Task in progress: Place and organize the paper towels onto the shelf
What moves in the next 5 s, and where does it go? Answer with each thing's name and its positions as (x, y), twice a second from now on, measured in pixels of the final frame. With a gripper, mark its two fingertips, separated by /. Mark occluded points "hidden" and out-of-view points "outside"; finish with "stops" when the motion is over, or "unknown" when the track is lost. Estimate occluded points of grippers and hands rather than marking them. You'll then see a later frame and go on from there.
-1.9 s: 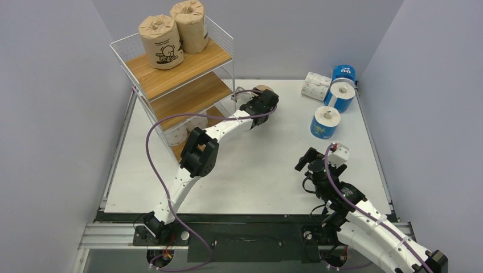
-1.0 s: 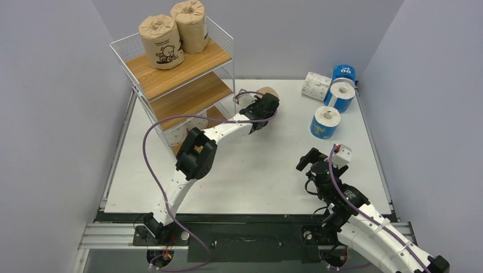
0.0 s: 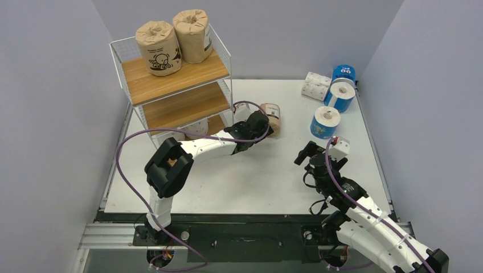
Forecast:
brown paper-wrapped roll: (270, 119) (269, 116) (269, 113) (270, 110) (271, 109) (272, 111) (274, 113) (274, 112) stops
robot's left gripper: (258, 136)/(270, 128) (260, 131)/(273, 127) (256, 120)/(268, 118) (258, 112)/(270, 109) (253, 114)/(269, 111) (263, 116)/(280, 114) (277, 120)/(294, 121) (260, 104)/(279, 103) (265, 106)/(283, 105) (273, 116)/(291, 116) (264, 115)/(284, 117)

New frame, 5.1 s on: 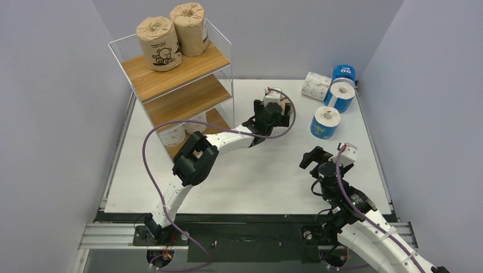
brown paper-wrapped roll: (276, 109) (276, 107) (276, 104) (275, 104) (274, 105) (275, 116) (277, 132) (277, 139) stops
robot's left gripper: (267, 112)/(286, 114) (268, 113)/(287, 117) (268, 108)/(288, 112) (271, 109)/(280, 111) (271, 114)/(275, 114) (272, 117)/(275, 118) (264, 137)/(269, 137) (250, 140)/(265, 141) (257, 122)/(272, 122) (258, 122)/(272, 122) (265, 124)/(278, 122)
robot's right gripper: (304, 154)/(323, 163) (305, 154)/(323, 164) (306, 155)/(324, 165) (306, 156)/(325, 165) (306, 156)/(324, 165) (306, 155)/(324, 165) (305, 152)/(323, 161) (292, 158)/(311, 166) (286, 157)/(304, 165) (280, 147)/(297, 155) (277, 144)/(291, 151)

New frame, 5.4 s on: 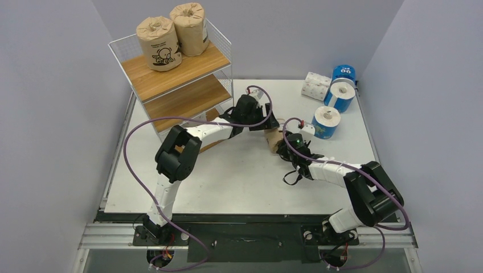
brown paper-wrapped roll: (278, 136) (280, 138) (281, 149) (276, 154) (278, 159) (279, 162) (274, 162) (269, 162) stops
robot's left gripper: (268, 127)/(280, 125) (270, 132)/(280, 130) (269, 148)/(279, 145) (264, 175)/(275, 173) (260, 172)/(272, 171) (249, 162)/(262, 163) (251, 165)/(265, 164) (242, 161)/(256, 159) (243, 161)/(256, 158) (245, 162)/(258, 159) (242, 168)/(255, 166)
robot's right gripper: (281, 145)/(289, 149) (285, 145)/(289, 146) (286, 156)/(292, 158) (279, 158)/(286, 158) (268, 147)/(276, 148) (290, 146)/(302, 152) (285, 150)/(296, 156) (273, 158)/(283, 162) (270, 160)/(279, 166) (268, 162)/(276, 168) (265, 163)/(272, 170)

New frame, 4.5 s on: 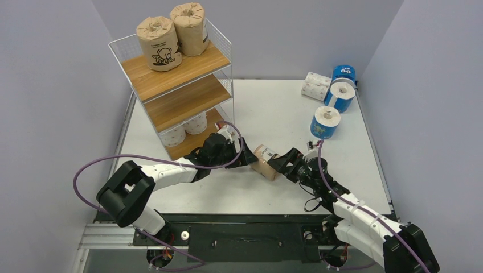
brown paper-wrapped roll: (266, 162) (266, 161) (267, 159) (272, 157) (262, 167) (253, 174) (252, 176) stops
robot's left gripper: (245, 162)/(258, 159) (242, 168)/(256, 166) (230, 164)/(244, 164) (214, 162)/(228, 163) (199, 158)/(214, 158) (190, 160)/(206, 159) (182, 158)/(200, 157) (172, 157)/(192, 153) (178, 163)/(197, 158) (180, 169)/(198, 165) (184, 169)/(201, 166)
robot's right gripper: (268, 162)/(277, 168) (265, 163)/(272, 170) (267, 159)/(271, 162) (270, 155)/(276, 155) (249, 174)/(254, 171) (243, 181)/(250, 174) (241, 167)/(258, 158) (259, 156)/(275, 157) (254, 159)/(269, 160) (253, 165)/(267, 165) (248, 175)/(261, 173)

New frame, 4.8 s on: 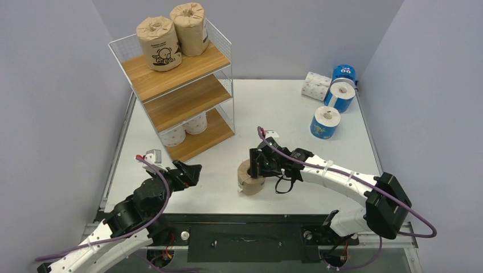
brown paper-wrapped roll: (252, 176) (251, 180) (245, 163) (237, 137) (228, 106) (217, 78) (206, 72) (195, 75) (186, 77) (182, 75) (179, 74)
robot's left gripper: (183, 169)/(200, 166) (186, 171)/(203, 168) (185, 170)/(202, 167) (182, 168)/(200, 164) (177, 163)/(195, 159) (175, 143)/(196, 143) (171, 108)/(200, 118) (173, 91)/(204, 106) (178, 86)/(208, 100) (175, 81)/(205, 93) (173, 81)/(196, 89)
robot's right gripper: (250, 173)/(263, 172) (253, 178)/(260, 177) (249, 163)/(255, 162) (247, 134)/(253, 133) (237, 95)/(244, 94) (226, 75)/(232, 75) (216, 70)/(223, 71) (201, 77)/(208, 78) (194, 77)/(202, 78) (190, 77)/(198, 78) (183, 77)/(198, 79)

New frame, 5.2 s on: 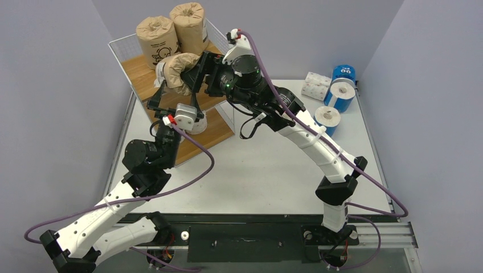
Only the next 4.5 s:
brown paper-wrapped roll: (177, 74) (175, 72) (172, 70) (166, 70) (158, 71) (150, 73) (149, 71) (149, 70) (147, 69) (146, 67)
robot's left gripper: (168, 81)/(193, 88) (159, 80)/(186, 86) (152, 81)/(181, 86) (148, 81)/(178, 85) (144, 80)/(174, 84) (132, 79)/(164, 79) (125, 75)/(159, 75) (126, 76)/(160, 76) (113, 71)/(151, 71) (121, 67)/(153, 69)
robot's right gripper: (180, 77)/(199, 80) (180, 81)/(199, 84) (204, 65)/(214, 68) (191, 63)/(198, 66) (179, 74)/(185, 76) (173, 75)/(179, 77) (181, 85)/(187, 86) (170, 90)/(177, 90) (161, 91)/(167, 92) (160, 89)/(166, 90)

